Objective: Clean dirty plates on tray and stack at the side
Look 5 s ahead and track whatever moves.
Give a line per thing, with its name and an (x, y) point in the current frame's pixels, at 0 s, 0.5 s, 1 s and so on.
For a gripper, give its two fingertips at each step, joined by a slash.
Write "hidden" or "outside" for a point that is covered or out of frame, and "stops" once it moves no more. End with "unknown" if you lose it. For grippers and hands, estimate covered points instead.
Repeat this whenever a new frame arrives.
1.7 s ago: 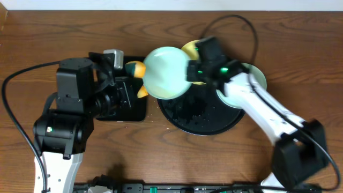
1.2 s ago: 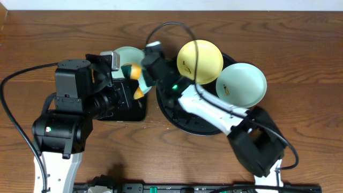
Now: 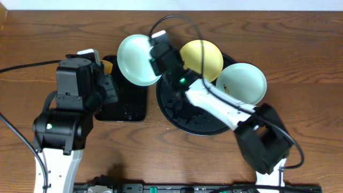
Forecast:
pale green plate: (140, 60) (222, 48) (283, 51) (294, 63) (304, 76) (309, 83) stops
pale green plate: (241, 85) (241, 85) (241, 85) (241, 85) (241, 85) (234, 89) (219, 97) (204, 105) (200, 106) (197, 107) (196, 107)
orange and green sponge: (106, 77) (115, 78) (122, 80) (123, 82) (124, 85) (125, 86) (125, 86) (125, 86) (131, 87) (138, 89) (157, 92)
robot's left gripper: (106, 78)/(108, 78) (115, 81)/(117, 81) (122, 82)/(123, 82) (122, 83)/(124, 82) (123, 87)/(125, 87) (123, 88)/(125, 88) (123, 88)/(125, 88) (123, 88)/(125, 88) (123, 89)/(125, 88) (127, 90)/(128, 90) (163, 92)/(165, 92)
robot's right gripper: (162, 50)/(162, 50) (246, 35)/(246, 35) (333, 67)/(333, 67) (299, 70)/(312, 79) (260, 80)/(275, 82) (258, 88)/(262, 88) (253, 96)/(253, 96) (229, 108)/(229, 108) (215, 98)/(221, 98) (216, 99)/(219, 99) (218, 99)/(218, 99)

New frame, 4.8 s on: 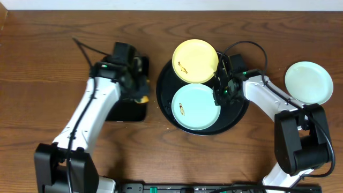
pale green plate: (196, 107) (196, 107) (196, 107) (196, 107) (196, 107) (196, 107) (196, 107) (196, 107) (196, 107) (204, 97) (213, 85)
orange and green sponge: (141, 90) (175, 94) (180, 96) (181, 99) (182, 102) (184, 105) (185, 108) (193, 115) (178, 76) (162, 73) (146, 82)
robot's left gripper: (141, 92)/(143, 92) (179, 95)/(180, 96) (177, 96)/(179, 97) (179, 99)/(180, 100) (179, 100)/(180, 101) (180, 105)/(181, 105) (184, 111)/(185, 112) (195, 121)/(196, 121) (182, 72)/(183, 72) (136, 86)/(138, 86) (128, 94)/(130, 93)

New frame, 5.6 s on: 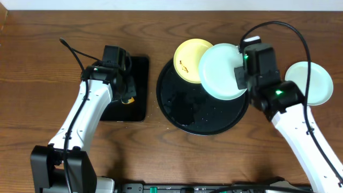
pale green plate: (309, 83) (309, 83) (309, 83) (309, 83) (309, 83) (300, 80) (284, 74) stops
pale green plate: (225, 71) (215, 71) (214, 72) (257, 63) (317, 73) (300, 79) (284, 73) stops
yellow plate: (197, 61) (197, 61) (197, 61) (197, 61) (197, 61) (197, 61) (197, 61) (197, 61) (197, 61) (200, 71) (202, 80)
robot's right gripper: (249, 64)/(249, 64) (232, 66)/(232, 66) (226, 73)/(226, 73) (303, 60)/(303, 60) (342, 87)/(342, 87) (323, 96)/(323, 96) (297, 88)/(301, 91) (279, 56)/(294, 60) (214, 58)/(225, 54) (218, 64)/(218, 64) (225, 80)/(225, 80)

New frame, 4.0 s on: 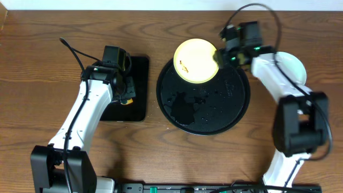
yellow plate: (197, 61) (200, 71) (202, 80) (202, 84) stops
robot's right gripper: (214, 58)/(225, 54) (218, 64)/(218, 64) (225, 80)/(225, 80) (220, 93)/(223, 94) (218, 79)/(228, 79) (222, 81)/(222, 81) (225, 83)/(225, 83) stops

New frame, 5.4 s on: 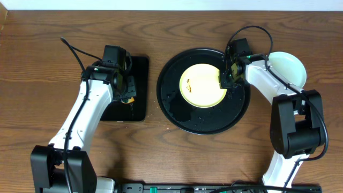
orange and green sponge: (127, 92) (159, 85) (167, 85) (173, 80) (180, 75) (189, 78) (192, 80) (192, 81) (192, 83) (175, 80) (154, 76)
robot's left gripper: (126, 93)/(127, 93) (158, 87)/(160, 87) (165, 86)/(166, 86) (164, 86)/(166, 86) (172, 69)/(173, 69) (191, 80)/(192, 81) (191, 79)/(192, 79) (189, 80)/(190, 80) (190, 84)/(192, 84) (197, 95)/(198, 96) (185, 66)/(186, 66)

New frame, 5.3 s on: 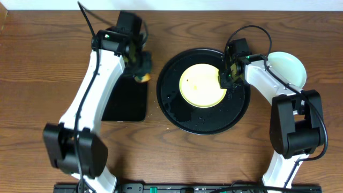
orange and green sponge: (141, 73) (127, 97) (124, 99) (123, 98) (124, 98) (124, 99) (124, 100) (123, 100) (122, 96) (122, 93) (121, 91)
robot's left gripper: (139, 73)/(141, 73) (112, 98)/(129, 95) (108, 92)/(129, 89) (109, 84)/(129, 80) (119, 92)/(126, 91) (114, 100)/(131, 97) (119, 101)/(128, 99) (116, 107)/(130, 105) (113, 89)/(130, 87) (118, 96)/(127, 95) (118, 78)/(119, 78)
robot's right gripper: (225, 83)/(226, 83) (224, 83)/(225, 83) (224, 83)/(226, 83) (220, 83)/(229, 82) (220, 83)/(230, 82) (218, 78)/(229, 77) (221, 78)/(222, 78) (220, 79)/(224, 79) (219, 79)/(224, 78) (221, 78)/(221, 78) (213, 80)/(226, 78)

